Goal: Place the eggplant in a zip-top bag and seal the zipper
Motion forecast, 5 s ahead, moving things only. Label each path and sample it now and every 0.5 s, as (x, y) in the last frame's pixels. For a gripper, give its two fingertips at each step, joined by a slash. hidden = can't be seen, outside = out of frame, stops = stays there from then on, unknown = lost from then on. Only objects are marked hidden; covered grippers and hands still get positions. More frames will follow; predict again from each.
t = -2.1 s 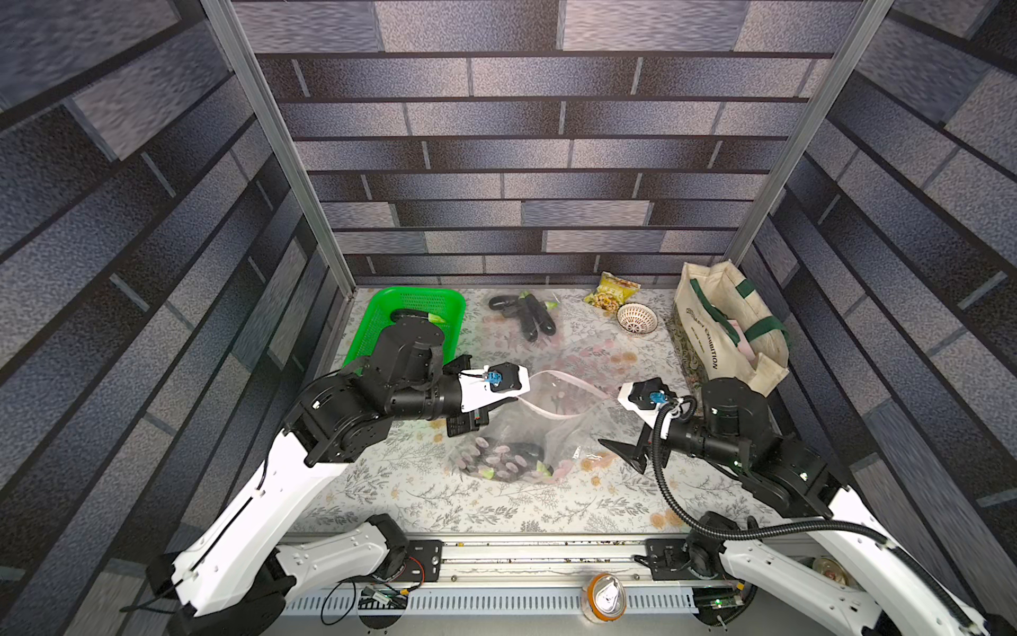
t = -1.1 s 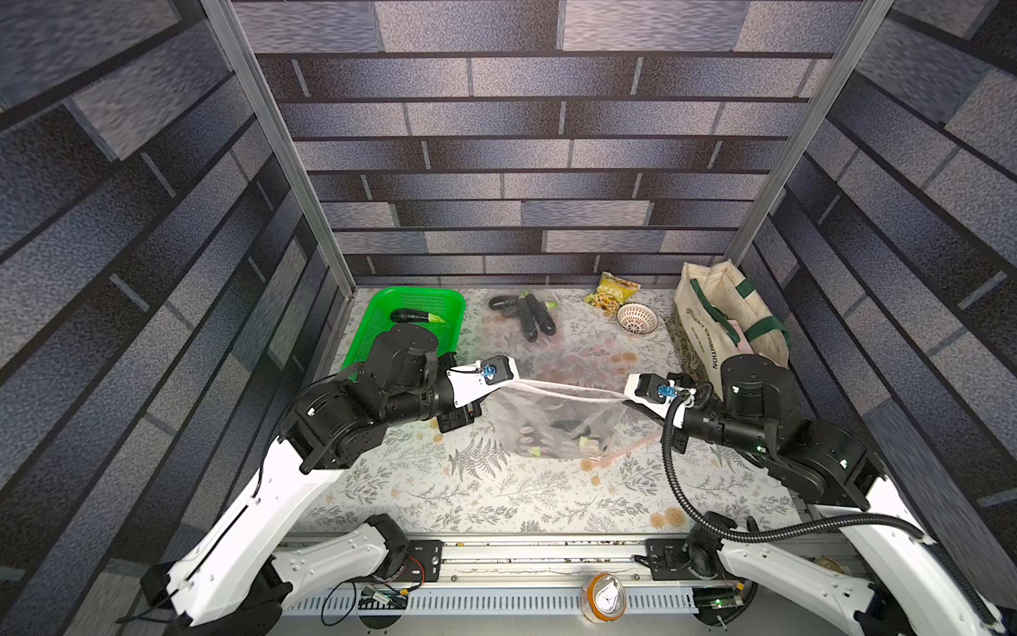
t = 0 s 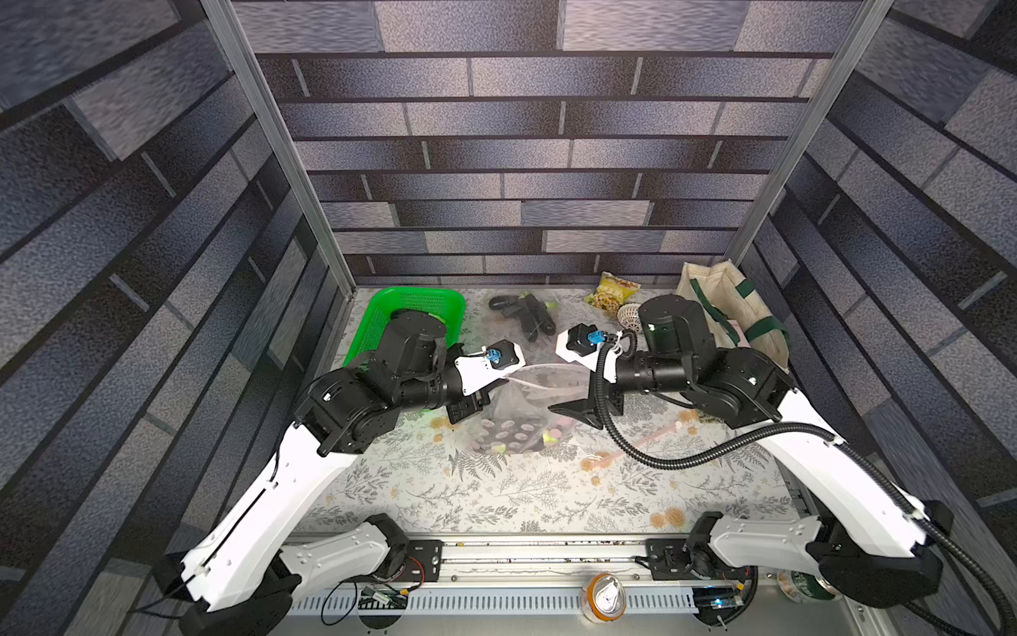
clear zip-top bag filled with eggplants: (528, 409) (529, 420) (529, 425) (526, 433) (522, 431) (520, 427) (520, 428) (520, 428) (521, 428) (519, 430) (508, 430)
robot's left gripper: (505, 377)/(507, 382) (510, 377)/(512, 383) (496, 372)/(509, 401) (514, 379)/(520, 397) (518, 392)/(519, 393) (520, 397)/(520, 398) (521, 398)/(521, 400) (519, 394)/(522, 405) (517, 391)/(520, 404) (516, 396)/(517, 397) (499, 388)/(499, 389)
robot's right gripper: (550, 408)/(557, 354) (525, 402)/(526, 371) (535, 394)/(535, 392) (534, 398)/(534, 397) (534, 395)/(534, 394) (516, 399)/(513, 372) (509, 396)/(507, 386) (511, 393)/(510, 390) (512, 392)/(512, 389) (516, 394)/(516, 391) (540, 388)/(540, 385)

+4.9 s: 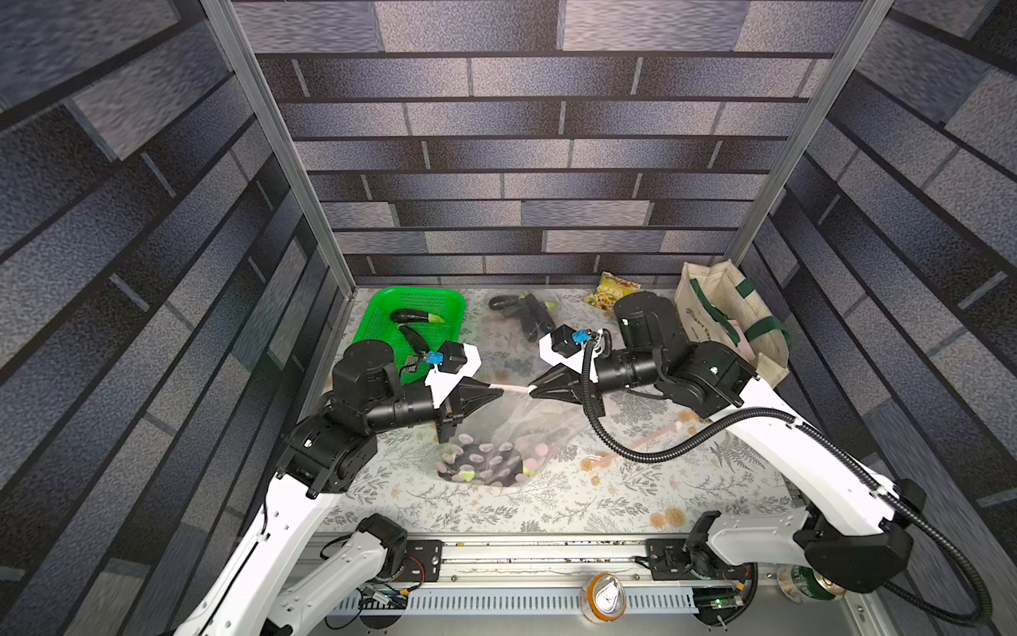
clear zip-top bag filled with eggplants: (510, 432) (498, 422) (495, 418) (499, 413) (507, 412) (532, 377) (529, 368) stops
robot's left gripper: (501, 390)/(502, 391) (485, 374)/(486, 375) (485, 370)/(486, 371) (489, 367)/(489, 368) (494, 370)/(495, 371) (453, 331)/(480, 353) (427, 321)/(460, 333) (428, 349)/(459, 352) (467, 369)/(490, 368) (494, 384)/(509, 383) (486, 369)/(498, 367)
robot's right gripper: (533, 391)/(532, 388) (579, 383)/(579, 380) (591, 389)/(592, 387) (576, 391)/(583, 354) (529, 393)/(527, 357) (534, 338)/(534, 337) (535, 275)/(536, 274) (514, 413)/(515, 402) (537, 378)/(556, 366) (553, 381)/(572, 384) (545, 375)/(559, 378)

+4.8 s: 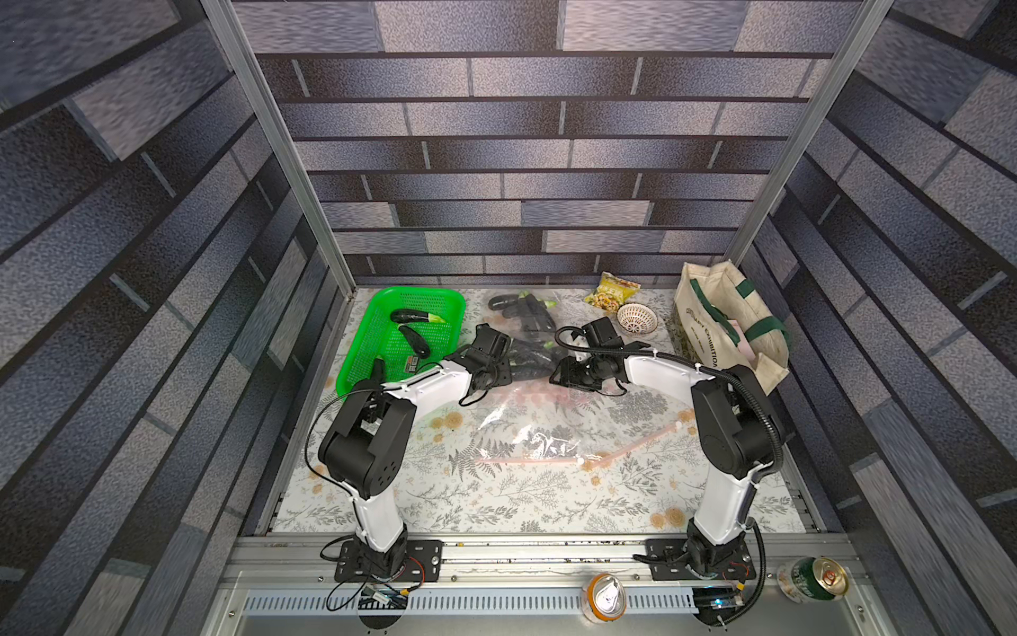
empty clear bag with pink zipper: (532, 417) (525, 413) (521, 410) (517, 410) (511, 409) stops
robot's left gripper: (492, 374)/(503, 371) (480, 357)/(493, 353) (516, 356)/(531, 355) (501, 372)/(516, 370) (555, 374)/(577, 377) (619, 434)/(642, 453) (616, 430)/(638, 450) (621, 434)/(628, 439) (617, 432)/(636, 451) (624, 426)/(640, 444) (622, 425)/(626, 429)
robot's right gripper: (551, 380)/(565, 383) (534, 367)/(549, 370) (558, 356)/(576, 362) (554, 379)/(568, 386) (635, 377)/(650, 393) (667, 421)/(677, 445) stops

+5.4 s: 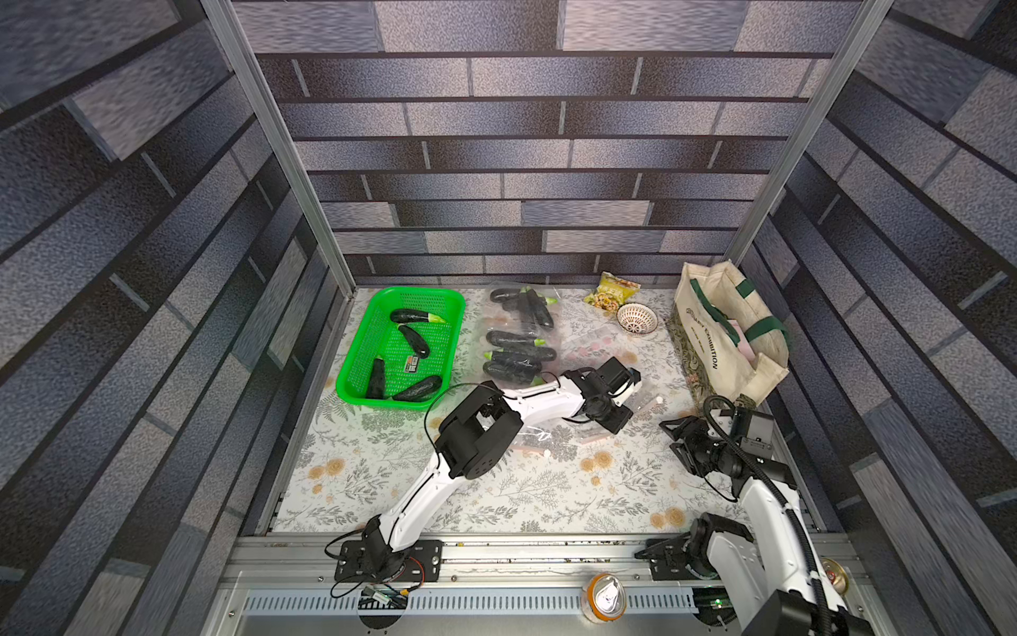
empty pink-dotted zip-top bag: (602, 396) (590, 399) stops
robot's left gripper: (621, 423)/(622, 424) (603, 419)/(604, 420) (605, 409)/(606, 409) (611, 409)/(612, 409) (616, 411)/(617, 411) (609, 409)/(618, 410) (613, 408)/(618, 409) (600, 404)/(610, 406) stops
robot's right gripper: (662, 424)/(671, 444) (651, 409)/(656, 422) (628, 402)/(633, 411) (619, 401)/(623, 407) (617, 401)/(621, 406) (619, 401)/(620, 401) (616, 398)/(616, 398) (615, 398)/(615, 399) stops

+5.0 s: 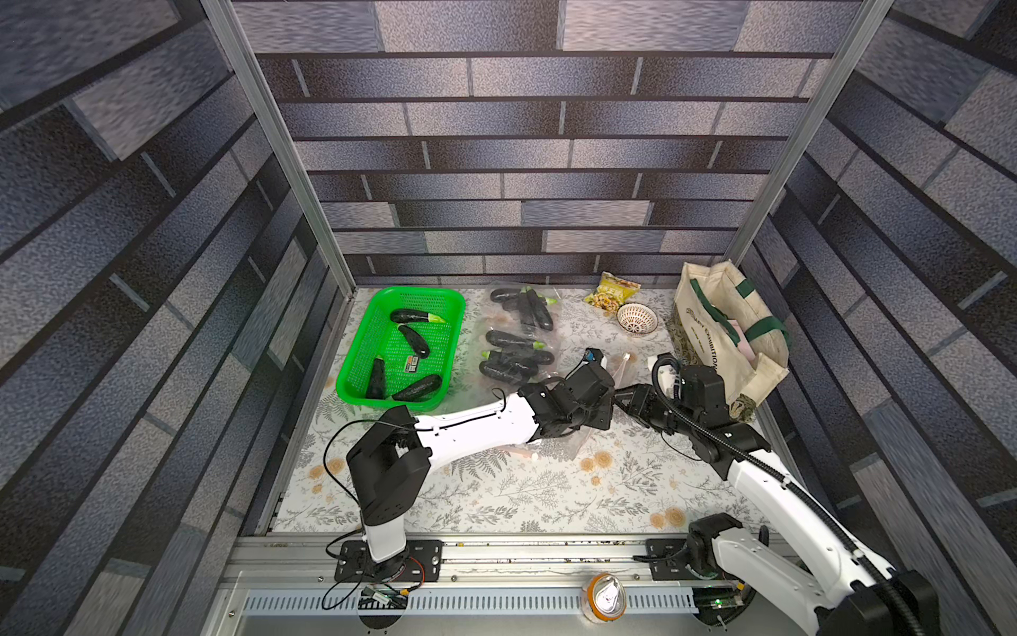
empty pink-dotted zip-top bag: (583, 402) (585, 402) (585, 401) (602, 394) (638, 376) (629, 413) (599, 420) (592, 416) (589, 412) stops
robot's left gripper: (604, 405)/(605, 405) (606, 405)/(607, 405) (605, 395)/(606, 395) (605, 392)/(606, 392) (619, 373)/(620, 373) (579, 387)/(580, 386) (523, 413)/(525, 412) (532, 407)/(534, 407) (512, 410)/(517, 408) (497, 397)/(524, 389) (393, 369)/(419, 352)
robot's right gripper: (608, 394)/(614, 399) (605, 394)/(611, 398) (609, 401)/(617, 406) (608, 390)/(612, 394) (654, 342)/(655, 342) (608, 379)/(609, 379) (573, 388)/(574, 388) (560, 385)/(561, 385) (570, 381)/(570, 381) (560, 389)/(560, 389) (555, 388)/(555, 388)

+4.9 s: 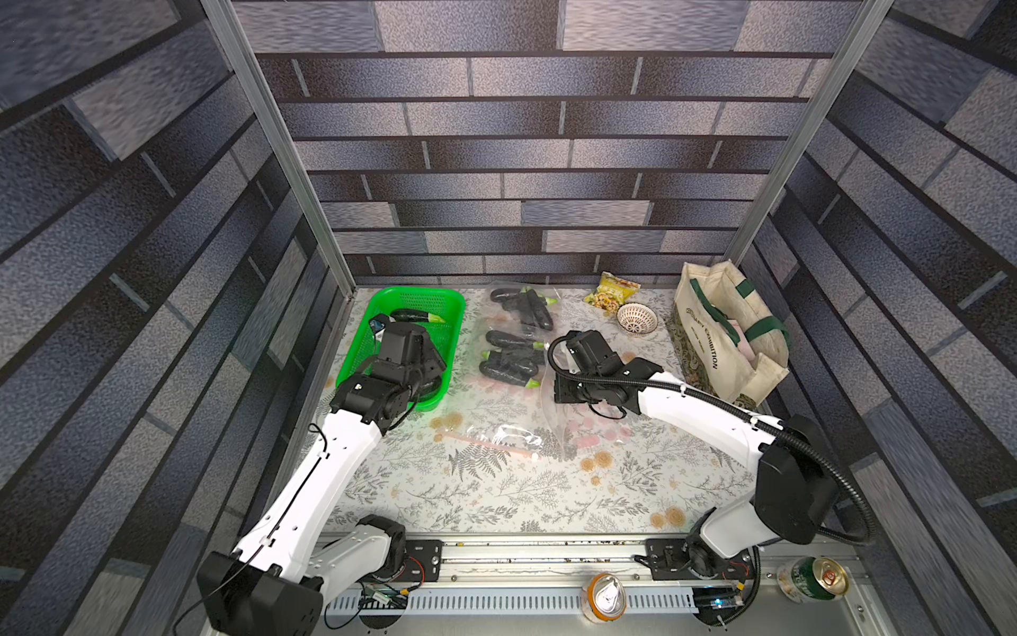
empty pink-dotted zip-top bag: (583, 410) (583, 410) (583, 410) (583, 410) (582, 410) (573, 414) (564, 420) (563, 420) (561, 420) (556, 418) (553, 418)
dark purple eggplant: hidden (413, 340) (413, 340) (410, 343) (443, 324) (510, 370) (504, 382) (502, 388) (499, 394) (486, 393) (467, 405)
robot's left gripper: (409, 368)/(436, 352) (385, 371)/(407, 355) (400, 348)/(419, 334) (404, 345)/(414, 339) (441, 325)/(453, 320) (516, 369)/(528, 367) (501, 385)/(514, 381) (499, 392)/(511, 388) (497, 400)/(509, 396) (481, 398)/(494, 393) (464, 409)/(477, 403)
robot's right gripper: (556, 388)/(556, 388) (551, 390)/(552, 390) (549, 392)/(550, 392) (548, 394)/(548, 394) (542, 394)/(543, 394) (534, 391)/(535, 392) (520, 402)/(521, 402) (513, 405)/(513, 406) stops

